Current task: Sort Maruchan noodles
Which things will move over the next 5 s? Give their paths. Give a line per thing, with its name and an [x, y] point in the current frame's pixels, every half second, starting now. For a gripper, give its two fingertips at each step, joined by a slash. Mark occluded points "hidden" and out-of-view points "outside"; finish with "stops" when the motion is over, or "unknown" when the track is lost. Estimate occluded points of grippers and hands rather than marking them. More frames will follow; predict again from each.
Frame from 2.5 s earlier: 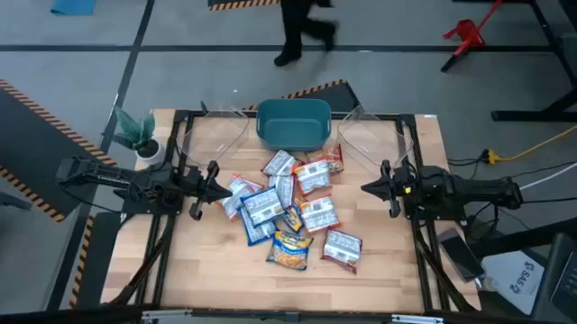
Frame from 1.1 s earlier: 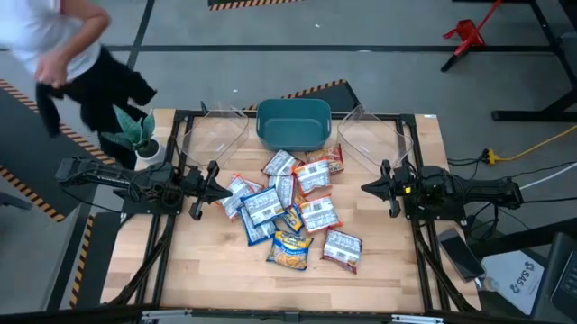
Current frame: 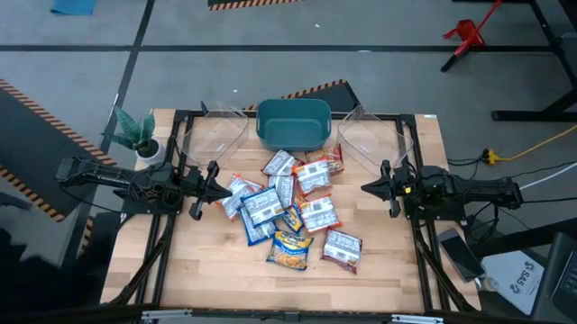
robot's left gripper: [233, 195]/[233, 195] [233, 195]/[233, 195] [233, 195]/[233, 195] [233, 194]/[233, 194] [231, 193]/[231, 193] [228, 183]/[228, 183] [220, 153]/[220, 156] [252, 144]/[253, 148] [260, 160]/[260, 164] [259, 177]/[258, 182] [256, 191]/[255, 196]
robot's right gripper: [361, 189]/[361, 189] [361, 189]/[361, 189] [361, 189]/[361, 189] [361, 184]/[361, 184] [362, 179]/[362, 179] [367, 163]/[367, 162] [371, 156]/[376, 144] [366, 170]/[370, 155] [339, 199]/[339, 184] [330, 216]/[336, 199] [338, 238]/[344, 222]

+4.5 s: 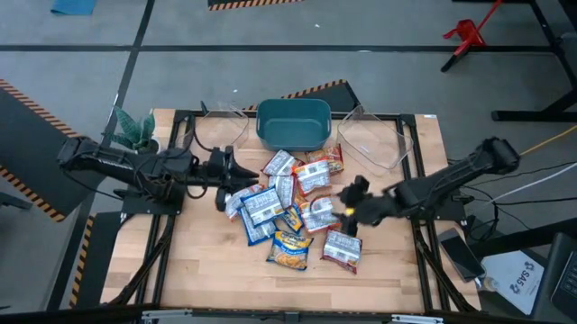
robot's left gripper: [259, 177]/[258, 182] [256, 191]/[255, 196] [287, 233]/[285, 238] [321, 259]/[321, 259] [332, 250]/[332, 250] [330, 248]/[330, 248] [330, 254]/[330, 254] [326, 250]/[326, 250] [322, 251]/[322, 251] stops
robot's right gripper: [330, 216]/[336, 199] [338, 238]/[344, 222] [351, 242]/[358, 227] [356, 237]/[367, 227] [362, 237]/[375, 230] [360, 238]/[372, 231] [357, 240]/[370, 234] [355, 243]/[367, 237] [351, 246]/[364, 240] [343, 250]/[355, 245] [335, 254]/[347, 249]

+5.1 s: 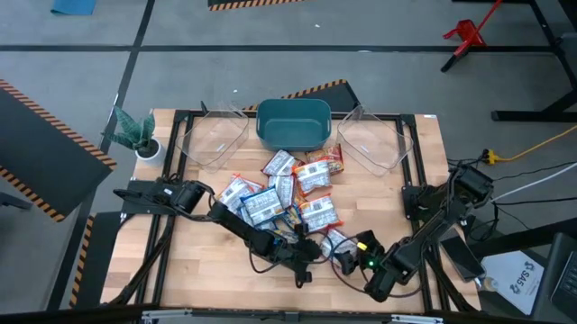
dark red noodle packet: [339, 248] [337, 244] [350, 188] [363, 133] [369, 117] [365, 128] [361, 131] [360, 131] [364, 138] stops
robot's left gripper: [320, 251]/[320, 251] [321, 254]/[321, 254] [310, 232]/[310, 232] [293, 210]/[293, 210] [286, 209]/[286, 209] [281, 203]/[281, 203] [282, 199]/[282, 199] [281, 199]/[281, 199] [278, 199]/[278, 199] [261, 211]/[261, 211] [260, 209]/[260, 209]
robot's right gripper: [334, 253]/[345, 248] [335, 250]/[339, 249] [337, 227]/[341, 225] [361, 140]/[366, 139] [366, 121]/[371, 121] [362, 131]/[366, 131] [357, 136]/[362, 136] [359, 131]/[370, 131] [367, 125]/[379, 124] [339, 146]/[349, 140] [307, 181]/[315, 175]

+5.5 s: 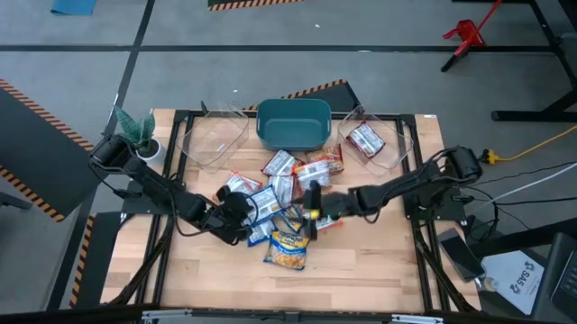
blue and white noodle packet: [262, 205] [262, 205] [262, 205] [261, 206] [261, 207] [260, 203] [264, 181] [274, 133] [277, 121] [278, 128] [281, 132]
blue and white noodle packet: [258, 225] [258, 225] [259, 226] [259, 228] [260, 230] [262, 233] stops
blue and yellow noodle packet: [288, 250] [288, 251] [288, 252] [290, 253] [292, 254] [295, 259] stops
robot's left gripper: [254, 208]/[254, 208] [254, 208]/[254, 208] [255, 209]/[255, 209] [255, 210]/[255, 210] [255, 212]/[255, 212] [258, 216]/[258, 216] [245, 199]/[245, 199] [240, 190]/[240, 190] stops
robot's right gripper: [287, 219]/[289, 205] [278, 222]/[274, 204] [276, 213]/[271, 196] [275, 213]/[269, 200] [272, 206]/[269, 198] [271, 207]/[269, 202] [272, 174]/[272, 168] [286, 127]/[288, 121] [290, 127]/[292, 121] [289, 131]/[290, 125] [290, 134]/[290, 120]

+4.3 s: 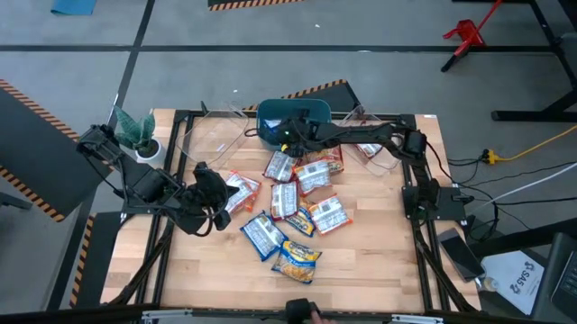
robot's left gripper: [239, 189]/[239, 189] [240, 189]/[240, 189] [240, 190]/[240, 190] [235, 209]/[235, 209] [228, 195]/[228, 195] stops
robot's right gripper: [291, 129]/[292, 123] [289, 134]/[290, 122] [283, 145]/[284, 130] [264, 180]/[264, 166] [251, 177]/[255, 164] [245, 176]/[250, 166] [239, 181]/[243, 169] [238, 186]/[242, 174] [238, 193]/[243, 180] [236, 190]/[241, 177] [236, 195]/[242, 181]

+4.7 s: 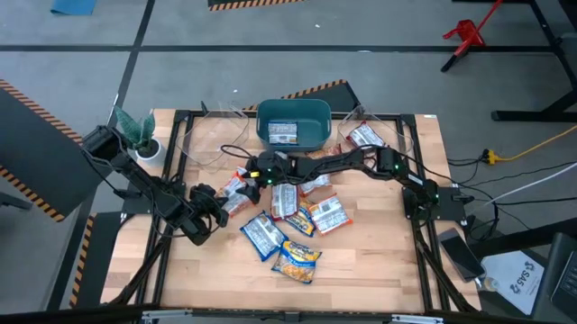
orange noodle packet: [234, 190] [234, 189] [234, 189] [232, 185] [223, 145] [229, 104] [219, 112] [218, 121] [225, 130] stops
orange noodle packet: [238, 196] [238, 197] [238, 199] [237, 193] [244, 187] stops
robot's right gripper: [236, 192]/[241, 178] [237, 196]/[242, 183] [239, 197]/[240, 193] [236, 187]/[237, 183] [227, 147]/[230, 142] [230, 108]/[234, 106] [221, 112]/[226, 110] [220, 121]/[224, 117] [222, 118]/[231, 111] [248, 100]/[255, 88] [291, 111]/[296, 98]

